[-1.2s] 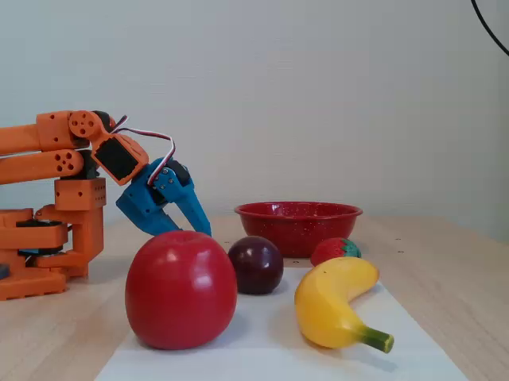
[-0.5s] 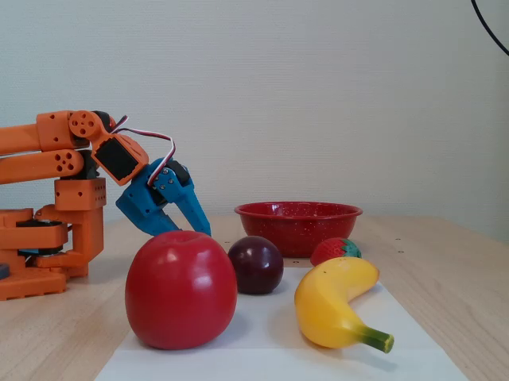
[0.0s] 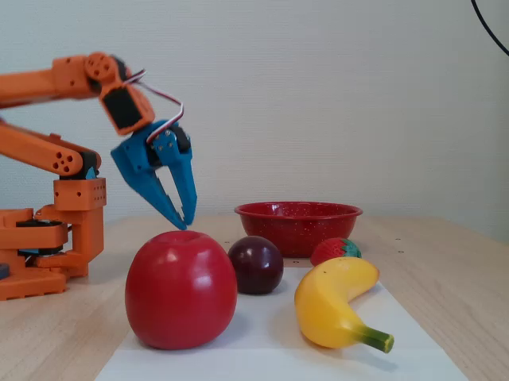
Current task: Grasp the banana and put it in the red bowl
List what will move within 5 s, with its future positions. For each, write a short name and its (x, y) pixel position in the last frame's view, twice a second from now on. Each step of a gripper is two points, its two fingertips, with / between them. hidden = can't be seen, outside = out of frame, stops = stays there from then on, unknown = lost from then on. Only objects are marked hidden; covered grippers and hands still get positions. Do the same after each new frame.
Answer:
yellow banana: (337, 306) (337, 306) (337, 306) (337, 306) (337, 306) (337, 306) (339, 305) (338, 293) (325, 231) (311, 170) (300, 124)
red strawberry: (336, 256) (336, 256) (336, 256) (336, 256) (336, 256) (336, 256) (332, 255) (326, 252) stops
blue gripper: (184, 229)/(189, 225) (204, 186)/(210, 182) (244, 180)/(251, 176) (266, 212)/(314, 208) (272, 250)/(377, 237) (278, 286)/(409, 258) (284, 311)/(393, 290) (295, 302)/(355, 286) (287, 250)/(342, 235) (280, 198)/(329, 184) (273, 159)/(317, 145)

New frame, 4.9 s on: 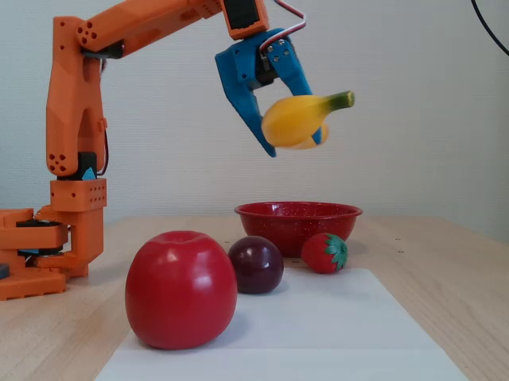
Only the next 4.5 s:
yellow banana: (301, 121) (299, 139) (297, 157) (295, 175) (296, 192) (295, 202) stops
blue gripper: (274, 156)/(319, 144) (269, 170)/(309, 152) (265, 183)/(299, 161) (261, 191)/(288, 168) (258, 180)/(271, 169) (253, 155)/(258, 149) (244, 123)/(249, 117) (234, 163)/(237, 155) (240, 214)/(241, 206) (216, 238)/(220, 229)

